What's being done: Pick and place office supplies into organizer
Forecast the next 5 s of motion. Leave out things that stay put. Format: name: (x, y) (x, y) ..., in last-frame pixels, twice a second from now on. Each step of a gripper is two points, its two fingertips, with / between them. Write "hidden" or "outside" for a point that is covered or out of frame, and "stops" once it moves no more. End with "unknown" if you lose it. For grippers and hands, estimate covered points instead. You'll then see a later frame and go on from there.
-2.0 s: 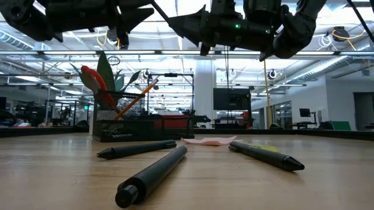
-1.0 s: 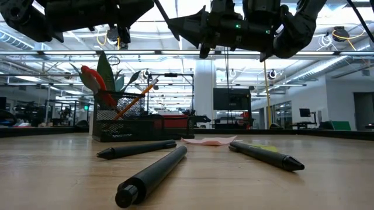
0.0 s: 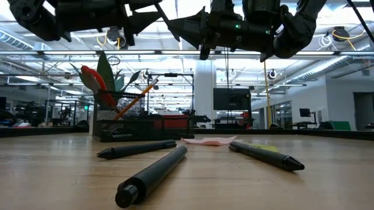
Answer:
black pen: (165, 18) (165, 19) (165, 20) (154, 35) (140, 54) (131, 68) (122, 90) (117, 104) stops
robot's left gripper: (162, 14)/(161, 0) (166, 8)/outside (166, 10)/(166, 9) (157, 20)/(157, 19) (146, 54)/(146, 54) (136, 63)/(137, 62) (131, 72)/(136, 70) (137, 66)/(144, 59) (139, 63)/(145, 54) stops
robot's right gripper: (168, 25)/(168, 26) (168, 25)/(168, 27) (168, 25)/(168, 27) (174, 44)/(176, 48) (177, 47)/(178, 52) (177, 46)/(178, 51) (177, 45)/(178, 50) (177, 49)/(177, 54) (186, 80)/(182, 81) (215, 117)/(206, 101) (240, 137)/(227, 122)

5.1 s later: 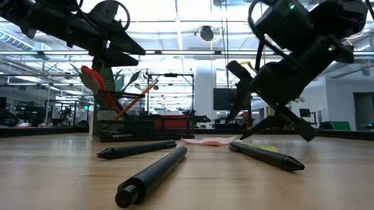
pink sticky note: (209, 141) (209, 141) (209, 141) (200, 138) (191, 125) (185, 106) (176, 102) (172, 99) (174, 114) (171, 118) (168, 121)
robot's left gripper: (139, 63)/(145, 53) (139, 62)/(144, 53) (141, 60)/(145, 49) (142, 52)/(146, 40) stops
robot's right gripper: (240, 137)/(227, 123) (236, 139)/(224, 127) (236, 144)/(224, 133) (225, 140)/(223, 138) (211, 121)/(211, 121) (205, 103)/(205, 103) (195, 100)/(195, 100) (189, 99)/(189, 99) (187, 109)/(187, 109) (181, 113)/(181, 113) (182, 118)/(182, 118)

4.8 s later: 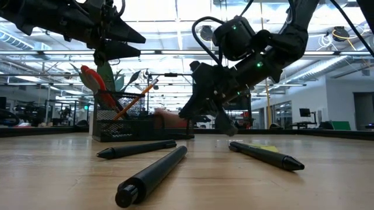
pink sticky note: (169, 120) (166, 122) (156, 120) (167, 130) stops
robot's left gripper: (142, 53)/(145, 42) (142, 52)/(145, 40) (142, 51)/(145, 38) (143, 51)/(145, 37) (142, 51)/(145, 38) (139, 59)/(142, 47) (139, 62)/(143, 52) (140, 58)/(143, 47) (140, 49)/(138, 37) (139, 48)/(137, 37) (138, 23)/(130, 7)
robot's right gripper: (180, 116)/(180, 116) (178, 126)/(178, 126) (182, 138)/(181, 136) (187, 130)/(185, 126) (176, 82)/(176, 78) (198, 48)/(192, 51) (227, 90)/(223, 96) (217, 79)/(217, 83) (220, 68)/(218, 74) (233, 112)/(234, 114) (226, 97)/(227, 100)

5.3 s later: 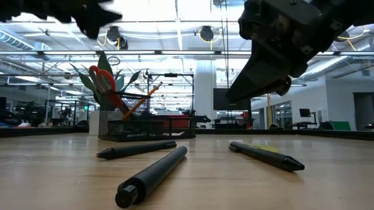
robot's left gripper: (124, 19)/(113, 4) (103, 23)/(93, 10) (98, 33)/(91, 23) stops
robot's right gripper: (228, 96)/(229, 99) (227, 95)/(228, 98) (221, 89)/(223, 93) (238, 113)/(241, 116) (253, 134)/(253, 134) (241, 105)/(251, 107) (236, 92)/(247, 96) (213, 81)/(225, 90) (223, 95)/(247, 109) (234, 122)/(278, 134) (242, 137)/(287, 142)

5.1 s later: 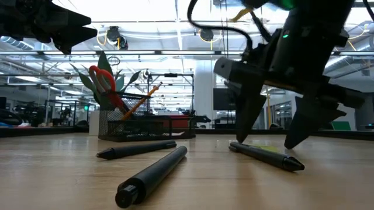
yellow eraser: (263, 149) (264, 149) (269, 149) (270, 149) (271, 149) (271, 149) (276, 149) (280, 150) (256, 142) (231, 134) (207, 126)
robot's right gripper: (243, 142)/(288, 146) (253, 150)/(294, 149) (260, 152)/(296, 151) (265, 152)/(293, 155) (258, 146)/(304, 154) (260, 150)/(305, 154) (269, 151)/(294, 154) (270, 152)/(284, 153) (262, 149)/(274, 151) (246, 136)/(257, 138) (205, 125)/(213, 128)

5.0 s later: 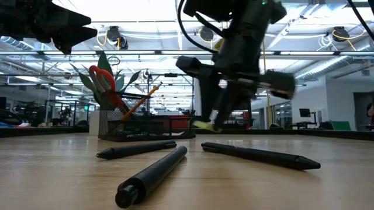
yellow eraser: (207, 126) (169, 108) (161, 103) (151, 101) (145, 108) (139, 123) (146, 129) stops
robot's right gripper: (205, 125)/(213, 128) (170, 106)/(175, 110) (163, 101)/(167, 105) (155, 103)/(159, 107) (149, 109)/(152, 113) (144, 108)/(148, 114) (139, 105)/(153, 121) (184, 89)/(209, 101) (213, 94)/(243, 109) (255, 109)/(292, 125) (217, 83)/(249, 108)

